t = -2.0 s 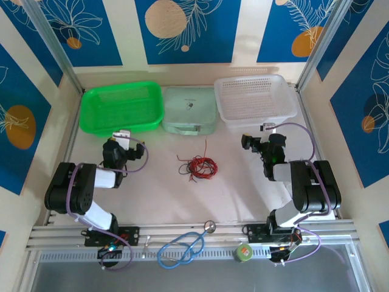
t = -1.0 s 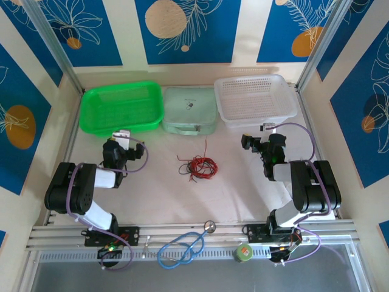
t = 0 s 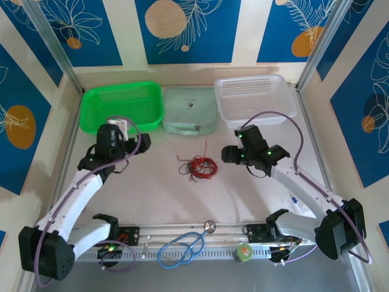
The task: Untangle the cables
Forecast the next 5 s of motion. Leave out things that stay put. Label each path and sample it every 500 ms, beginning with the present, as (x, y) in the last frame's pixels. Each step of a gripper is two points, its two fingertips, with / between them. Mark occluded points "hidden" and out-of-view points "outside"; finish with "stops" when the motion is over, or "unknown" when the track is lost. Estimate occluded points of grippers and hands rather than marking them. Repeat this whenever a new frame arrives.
red and black cable bundle: (201, 167) (201, 167) (201, 167) (199, 169) (199, 169) (198, 175) (200, 178) (200, 178) (200, 178) (200, 175) (202, 178)
robot's left gripper: (129, 139)/(147, 137) (170, 171)/(186, 173) (186, 166)/(199, 168) (190, 166)/(192, 166) (190, 168)/(191, 169) (178, 168)/(189, 170) (173, 165)/(184, 167) (171, 184)/(182, 184) (168, 181)/(179, 182) (170, 178)/(184, 178) (182, 172)/(195, 172)
robot's right gripper: (227, 154)/(239, 154) (212, 168)/(227, 171) (209, 168)/(219, 170) (213, 169)/(213, 170) (213, 170)/(213, 170) (212, 180)/(212, 181) (207, 175)/(220, 175) (201, 176)/(210, 168) (200, 168)/(200, 167) (203, 162)/(204, 162) (210, 168)/(211, 168)

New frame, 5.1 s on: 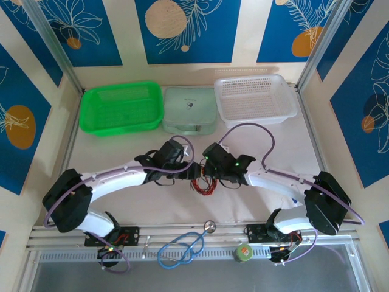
red and black cable bundle: (203, 179) (204, 177) (203, 175) (192, 172) (187, 170) (185, 170) (184, 170) (184, 170) (183, 169) (183, 167) (184, 163)
robot's left gripper: (186, 171)/(199, 172) (195, 174)/(199, 174) (194, 169)/(196, 169) (181, 164)/(183, 164) (181, 163)/(182, 164) (179, 164)/(181, 165) (178, 164)/(179, 165) (178, 164)/(179, 165) (175, 161)/(177, 162) (175, 162)/(177, 162) (174, 155)/(176, 155)
robot's right gripper: (210, 169)/(211, 169) (211, 165)/(212, 166) (211, 165)/(212, 165) (214, 171)/(224, 174) (203, 158)/(214, 161) (195, 158)/(203, 160) (194, 159)/(200, 160) (191, 160)/(191, 160) (195, 168)/(195, 168) (195, 173)/(195, 173) (203, 155)/(213, 158)

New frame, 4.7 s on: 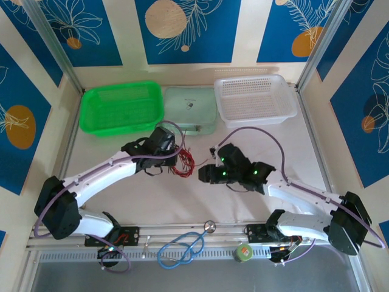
red and black cable bundle: (182, 162) (185, 164) (184, 165) (186, 165) (188, 165) (188, 165) (192, 168) (195, 170) (195, 168) (201, 170) (205, 172)
robot's left gripper: (172, 157)/(174, 157) (177, 158)/(179, 158) (177, 157)/(179, 158) (173, 156)/(174, 156) (177, 159)/(179, 159) (177, 161)/(179, 161) (186, 162)/(188, 163) (189, 163)/(190, 164) (185, 155)/(188, 157) (156, 151)/(172, 153) (195, 160)/(204, 168)
robot's right gripper: (200, 174)/(206, 174) (196, 150)/(206, 153) (188, 154)/(193, 156) (195, 159)/(195, 159) (193, 174)/(193, 174) (195, 165)/(207, 165) (201, 163)/(212, 158) (197, 166)/(197, 166) (200, 161)/(201, 161) (212, 171)/(214, 171) (207, 166)/(208, 165)

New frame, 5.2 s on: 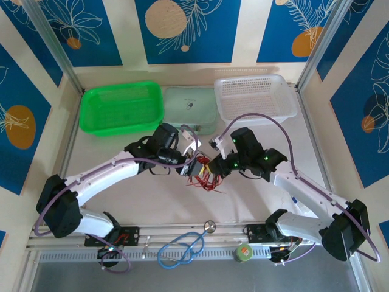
red and black cable bundle: (206, 172) (203, 170) (199, 171) (210, 163) (209, 165) (206, 167) (206, 168) (207, 169) (199, 169) (207, 165) (224, 154)
robot's left gripper: (198, 164)/(203, 169) (196, 164)/(197, 165) (193, 164)/(194, 165) (189, 161)/(197, 164) (187, 152)/(200, 157) (202, 155)/(208, 161) (202, 154)/(203, 156) (202, 157)/(202, 157) (180, 150)/(181, 151) (160, 159)/(160, 159) (147, 151)/(165, 152)
robot's right gripper: (208, 166)/(209, 165) (207, 166)/(211, 163) (203, 169)/(204, 169) (220, 159)/(221, 159) (213, 157)/(215, 156) (211, 167)/(212, 166) (213, 167)/(214, 166) (213, 167)/(214, 166) (212, 168)/(213, 167) (217, 165)/(218, 165) (226, 151)/(227, 151)

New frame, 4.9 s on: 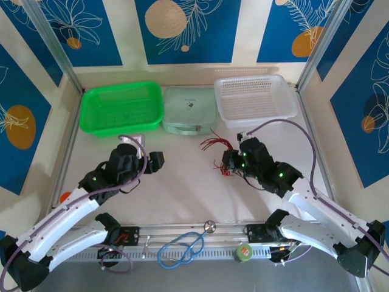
red and black cable bundle: (225, 157) (218, 140) (214, 135) (213, 135) (211, 135) (192, 132) (190, 138) (193, 142) (193, 144) (188, 140) (182, 135)
robot's left gripper: (145, 154)/(161, 154) (183, 150)/(196, 165) (208, 148)/(217, 172) (215, 143)/(226, 160) (217, 143)/(217, 144) (178, 126)/(180, 127) (189, 139)/(190, 140) (190, 142)/(191, 142) (191, 141)/(192, 141) (185, 138)/(186, 139) (181, 137)/(182, 137)
robot's right gripper: (226, 154)/(227, 154) (225, 135)/(226, 136) (218, 129)/(219, 130) (213, 130)/(214, 131) (216, 130)/(217, 131) (221, 141)/(233, 143) (204, 146)/(215, 145) (195, 140)/(205, 140) (190, 140)/(197, 142) (209, 147)/(211, 149) (218, 161)/(226, 163)

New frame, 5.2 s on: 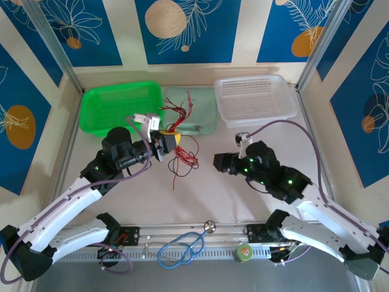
red and black cable bundle: (181, 134) (175, 132) (173, 131) (172, 133) (168, 133) (172, 134) (176, 135) (177, 136) (180, 142) (181, 145) (180, 147)
robot's left gripper: (178, 134)/(179, 134) (170, 124)/(171, 123) (169, 123)/(170, 123) (164, 126)/(165, 125) (162, 124)/(163, 123) (165, 122)/(166, 121) (175, 123)/(176, 123) (175, 127)/(176, 127) (175, 130)/(176, 130) (167, 130)/(169, 130) (165, 129)/(167, 129)
robot's right gripper: (215, 156)/(228, 155) (186, 165)/(200, 151) (185, 138)/(197, 133) (192, 140)/(203, 138) (216, 154)/(223, 156) (205, 158)/(219, 155) (185, 155)/(196, 141) (186, 146)/(190, 141) (196, 146)/(196, 145) (216, 156)/(216, 156) (217, 165)/(220, 167)

